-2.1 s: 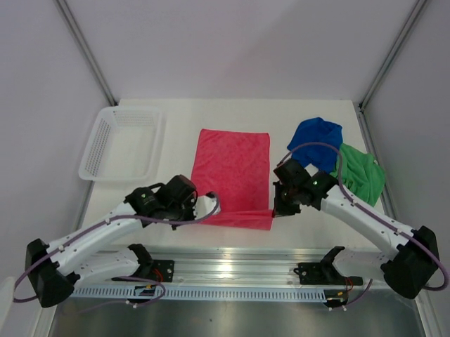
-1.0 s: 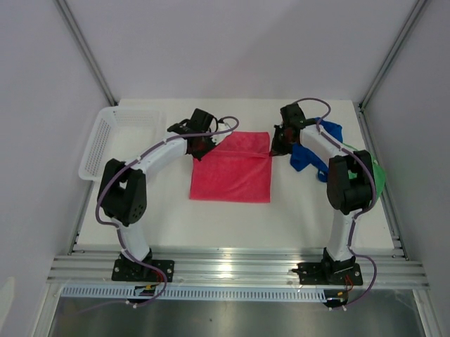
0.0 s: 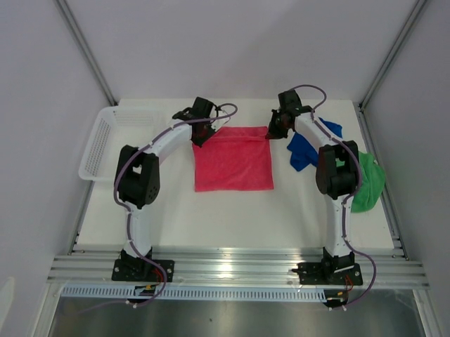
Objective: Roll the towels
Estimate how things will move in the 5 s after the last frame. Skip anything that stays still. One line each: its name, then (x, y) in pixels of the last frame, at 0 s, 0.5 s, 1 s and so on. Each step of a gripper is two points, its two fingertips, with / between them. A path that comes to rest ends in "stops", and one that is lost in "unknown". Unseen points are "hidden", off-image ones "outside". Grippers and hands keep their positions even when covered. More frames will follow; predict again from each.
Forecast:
red towel: (233, 159) (234, 156) (235, 154) (236, 153) (236, 153) (237, 154) (243, 162) (250, 184) (253, 191) stops
robot's left gripper: (199, 142)/(199, 142) (201, 139)/(201, 139) (200, 131)/(206, 138) (193, 126)/(202, 135) (196, 179)/(200, 192) (198, 183)/(199, 187) (195, 188)/(195, 188) (191, 207)/(191, 207) (214, 171)/(215, 178) (223, 167)/(222, 174) (222, 169)/(221, 174)
robot's right gripper: (268, 138)/(268, 138) (269, 137)/(269, 137) (268, 135)/(273, 138) (271, 129)/(278, 133) (269, 172)/(281, 175) (270, 179)/(274, 181) (273, 195)/(273, 195) (280, 221)/(280, 221) (287, 172)/(299, 175) (285, 170)/(295, 169) (284, 177)/(294, 176)

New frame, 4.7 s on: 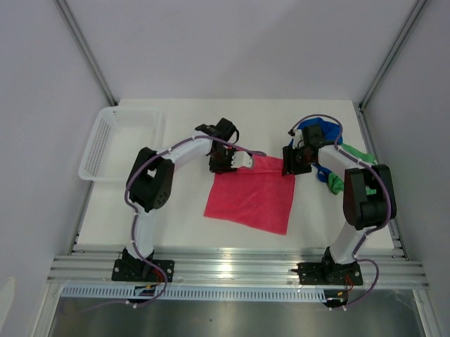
robot's left gripper: (222, 167)/(221, 174) (222, 170)/(222, 172) (212, 174)/(212, 178) (211, 167)/(210, 174) (211, 171)/(210, 177) (211, 174)/(211, 174) (211, 170)/(211, 170) (210, 169)/(210, 175) (213, 169)/(213, 178) (211, 168)/(211, 175) (212, 171)/(212, 172)
robot's right gripper: (283, 174)/(293, 173) (284, 177)/(293, 176) (270, 169)/(277, 167) (279, 167)/(288, 166) (275, 158)/(283, 156) (275, 162)/(280, 161) (275, 160)/(282, 158) (270, 161)/(278, 158) (271, 165)/(276, 162) stops

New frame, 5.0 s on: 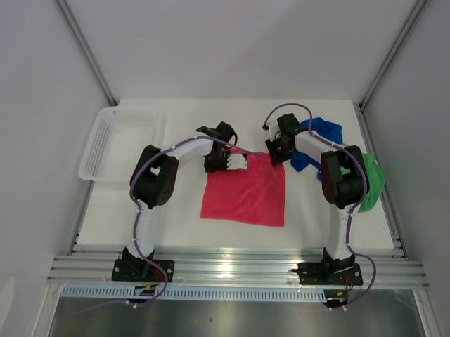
red towel: (245, 188) (245, 188) (245, 188) (245, 188) (245, 187) (245, 186) (246, 185) (246, 185) (247, 182) (247, 175) (248, 169)
robot's left gripper: (212, 172)/(212, 172) (212, 171)/(212, 171) (213, 168)/(213, 168) (213, 168)/(213, 168) (213, 168)/(213, 168) (213, 164)/(213, 164) (214, 161)/(214, 161) (214, 160)/(214, 160) (214, 159)/(214, 159) (220, 140)/(220, 140) (223, 131)/(223, 131)
robot's right gripper: (272, 165)/(275, 164) (273, 165)/(276, 164) (274, 161)/(279, 159) (272, 167)/(278, 164) (275, 166)/(275, 166) (278, 165)/(278, 165) (278, 162)/(279, 162) (276, 167)/(278, 166) (280, 167)/(280, 167) (289, 155)/(289, 155) (290, 147)/(290, 147)

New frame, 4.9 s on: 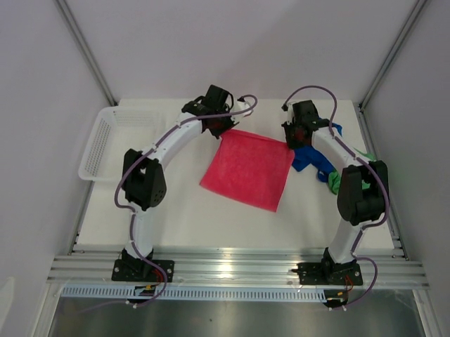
red towel: (248, 169) (248, 171) (248, 172) (248, 172) (248, 172) (248, 174) (241, 185) (239, 190) stops
robot's left gripper: (222, 132)/(222, 132) (222, 136)/(222, 136) (214, 125)/(222, 137) (204, 155)/(210, 165) (201, 176)/(206, 182) (208, 191)/(208, 191) (200, 212)/(200, 212) (191, 192)/(198, 199) (181, 189)/(188, 193) stops
robot's right gripper: (290, 147)/(290, 147) (289, 150)/(289, 150) (287, 150)/(297, 148) (267, 169)/(269, 168) (258, 200)/(258, 200) (264, 202)/(264, 202) (262, 212)/(262, 212) (252, 179)/(253, 179) (215, 173)/(215, 173) (208, 169)/(208, 169) (205, 158)/(205, 158)

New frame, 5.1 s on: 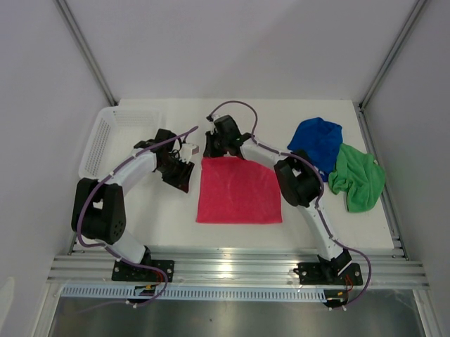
red towel: (240, 190) (240, 190) (240, 190) (240, 189) (240, 189) (240, 189) (240, 189) (237, 188) (233, 188) (229, 187) (228, 187)
robot's left gripper: (181, 188)/(188, 191) (181, 189)/(188, 192) (206, 197)/(211, 204) (205, 199)/(209, 205) (203, 194)/(208, 202) (192, 205)/(198, 213) (194, 209)/(199, 217) (195, 209)/(200, 217) (182, 201)/(188, 208) (172, 200)/(179, 205) (169, 201)/(177, 206)
robot's right gripper: (205, 156)/(205, 156) (221, 146)/(221, 146) (261, 167)/(261, 167) (269, 164)/(269, 164) (273, 154)/(285, 155) (280, 206)/(292, 210) (273, 214)/(281, 219) (279, 216)/(280, 216) (275, 195)/(275, 195) (218, 189)/(218, 189) (215, 197)/(215, 197)

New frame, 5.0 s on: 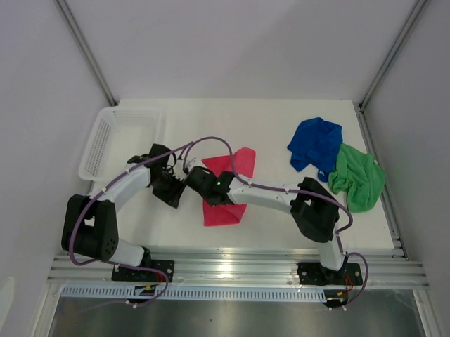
red towel: (228, 187) (222, 192) (221, 196) (221, 199) (221, 200) (221, 200) (221, 200) (221, 199) (220, 200) stops
robot's left gripper: (169, 201)/(177, 207) (168, 196)/(176, 201) (195, 152)/(201, 155) (214, 173)/(221, 175) (215, 177)/(224, 178) (219, 177)/(221, 177) (221, 176)/(221, 176) (221, 171)/(221, 171) (216, 173)/(216, 173) (205, 178)/(205, 178) (203, 176)/(203, 176)
robot's right gripper: (215, 196)/(215, 196) (213, 203)/(213, 203) (226, 221)/(226, 221) (223, 226)/(223, 226) (224, 226)/(224, 226) (225, 227)/(225, 227) (225, 227)/(225, 227) (227, 223)/(227, 223) (224, 218)/(224, 218) (215, 224)/(215, 224) (210, 227)/(210, 227)

